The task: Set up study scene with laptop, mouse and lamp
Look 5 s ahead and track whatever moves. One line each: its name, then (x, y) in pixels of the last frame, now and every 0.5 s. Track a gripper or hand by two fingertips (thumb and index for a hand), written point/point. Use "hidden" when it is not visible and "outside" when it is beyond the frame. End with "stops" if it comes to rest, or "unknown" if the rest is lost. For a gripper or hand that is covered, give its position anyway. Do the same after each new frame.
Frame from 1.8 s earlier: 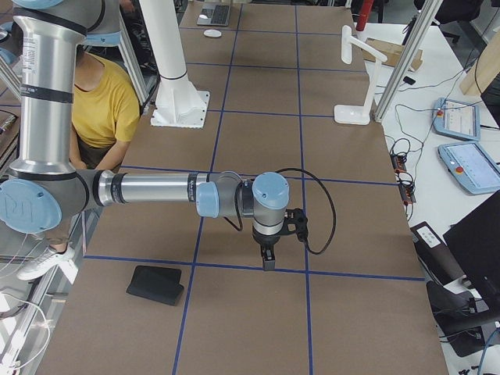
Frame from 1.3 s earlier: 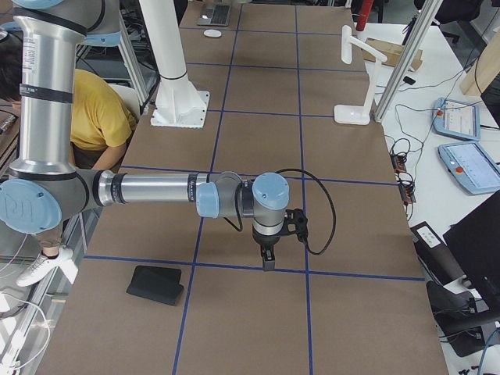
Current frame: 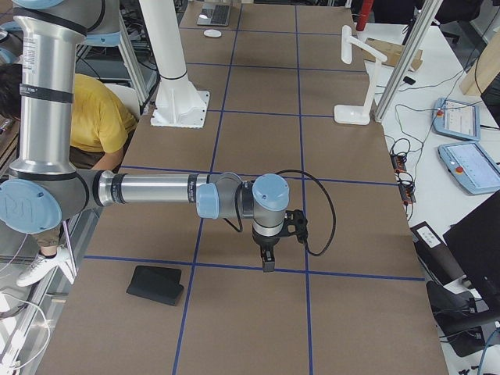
grey laptop: (216, 12) (216, 12) (216, 12) (216, 12) (216, 12) (216, 12) (217, 12) (225, 12) (232, 11) (240, 10) (257, 10)
green-handled reacher stick: (68, 237) (70, 231) (71, 230) (74, 226) (78, 220) (82, 215) (86, 211) (87, 208) (89, 205) stops

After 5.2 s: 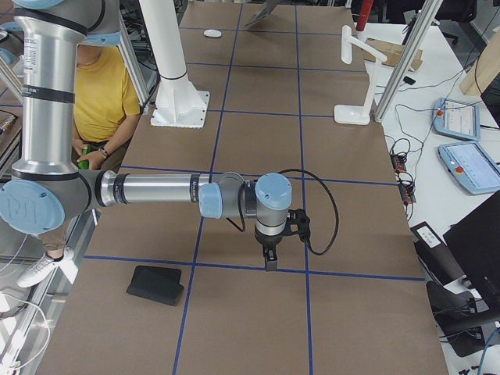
grey laptop: (264, 9) (282, 14) (293, 23) (291, 44) (288, 64) (290, 74) (293, 80) (297, 86) (299, 89) stops
robot's left gripper: outside outside outside (306, 7)/(306, 7) (303, 26)/(304, 26) (307, 39)/(308, 39) (312, 50)/(313, 49) (314, 56)/(315, 56) (316, 62)/(317, 62) (316, 63)/(317, 63) (310, 62)/(323, 60)

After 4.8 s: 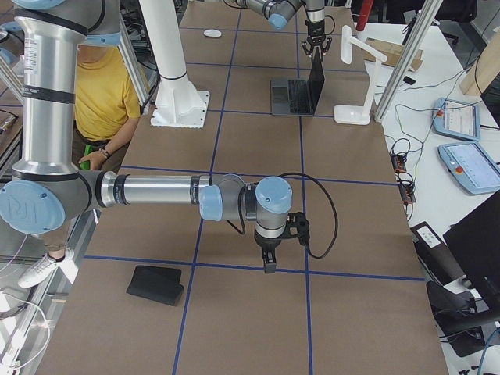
green-handled reacher stick: (90, 202) (90, 202) (91, 202) (92, 202) (92, 202) (89, 205) (83, 212) (77, 219) (68, 222) (51, 184) (37, 140)
hand on the left: outside outside outside outside outside outside outside (86, 153)/(81, 162) (87, 156)/(81, 163) (85, 151)/(80, 157) (82, 143)/(78, 148)
robot's left gripper: (313, 63)/(320, 62) (305, 55)/(323, 53) (292, 40)/(307, 40) (279, 27)/(289, 29) (274, 12)/(279, 17) outside/(269, 6) outside/(267, 3) outside/(263, 1) stops
robot's right gripper: (264, 241)/(268, 268) (264, 241)/(268, 268) (264, 241)/(268, 268) (268, 238)/(272, 264) (269, 236)/(273, 263) (267, 237)/(271, 264) (259, 261)/(258, 291) (232, 280)/(225, 311) (218, 285)/(199, 310) (204, 290)/(176, 302) (187, 293)/(158, 294)

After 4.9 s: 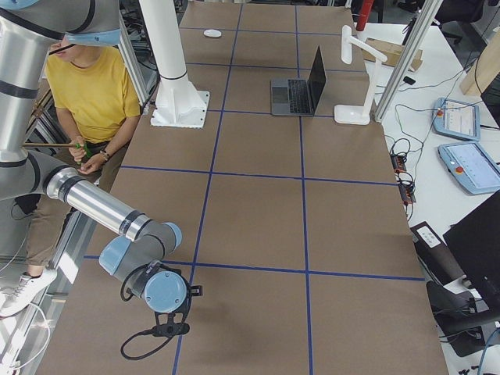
green-handled reacher stick: (35, 145) (50, 115) (51, 107) (49, 102) (49, 98) (50, 102) (51, 105) (53, 99) (53, 96) (54, 99) (55, 102)
hand on the left: (83, 145)/(79, 150) (79, 135)/(74, 139) (77, 127)/(72, 130) (76, 118)/(70, 121) (74, 111)/(69, 113) (75, 114)/(70, 116) (77, 116)/(73, 119) (84, 114)/(89, 123) (84, 113)/(91, 123) (83, 112)/(79, 117) (81, 109)/(67, 109)
hand on the right: (82, 165)/(82, 172) (82, 164)/(83, 171) (83, 159)/(81, 164) (83, 153)/(78, 156) (84, 147)/(76, 148) (84, 139)/(79, 143) (86, 131)/(82, 138) (92, 124)/(90, 131) (94, 124)/(91, 130) (97, 121)/(94, 129) (100, 119)/(97, 127)
robot's right gripper: (191, 292)/(162, 294) (175, 298)/(147, 294) (179, 300)/(154, 294) (180, 301)/(157, 295) (180, 296)/(161, 291) (186, 300)/(167, 295) (180, 303)/(163, 300) (176, 304)/(159, 301) (171, 304)/(155, 302) (169, 304)/(155, 303) (168, 302)/(159, 302)

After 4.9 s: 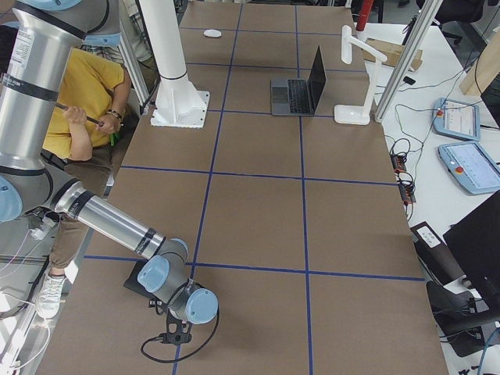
black mouse pad: (152, 280) (160, 275) (177, 264) (215, 240) (252, 216) (281, 192) (282, 172) (282, 151) (285, 140) (291, 141) (295, 136)
green-handled reacher stick: (55, 103) (58, 93) (60, 85) (58, 83) (57, 80) (57, 78) (59, 75) (61, 73) (61, 74) (56, 80) (56, 81)
hand on the left: (81, 111)/(67, 111) (78, 100)/(66, 99) (77, 93)/(65, 91) outside outside outside outside outside (80, 87)/(72, 86) (79, 94)/(69, 95) (82, 97)/(71, 97)
robot's right gripper: (168, 302)/(157, 302) (173, 293)/(173, 293) (190, 276)/(190, 276) (228, 246)/(228, 246) (261, 215)/(261, 215) (284, 173)/(284, 173) (291, 139)/(291, 139) (279, 117)/(279, 117) (289, 124)/(289, 124) (301, 128)/(301, 128) (305, 121)/(305, 121)

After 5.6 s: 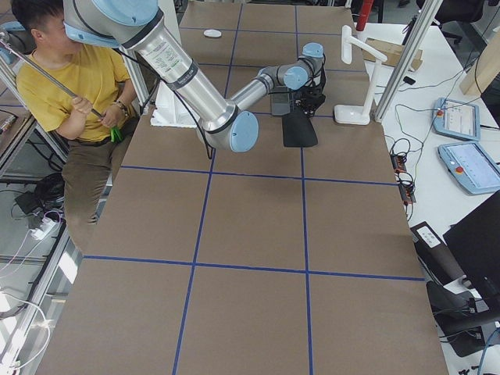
green-handled reacher stick: (56, 82) (56, 84) (55, 87) (59, 121) (65, 165) (73, 199) (86, 199) (92, 200) stops
hand on the right: (105, 114)/(100, 120) (105, 115)/(101, 122) (106, 115)/(101, 123) (110, 119)/(107, 128) (114, 123)/(114, 134) (118, 126)/(120, 138) (117, 125)/(120, 138) (118, 124)/(120, 138) (118, 125)/(122, 138) stops
robot's left gripper: outside outside outside outside outside/(259, 3) (242, 6)/(238, 13) (231, 5)/(227, 12) (226, 12)/(223, 19) (219, 23)/(215, 31) (216, 25)/(213, 33) (216, 29)/(212, 36)
robot's right gripper: (308, 118)/(308, 118) (312, 113)/(301, 116) (311, 116)/(297, 126) (306, 134)/(300, 149) (294, 168)/(294, 186) (283, 184)/(283, 204) (281, 185)/(281, 206) stops

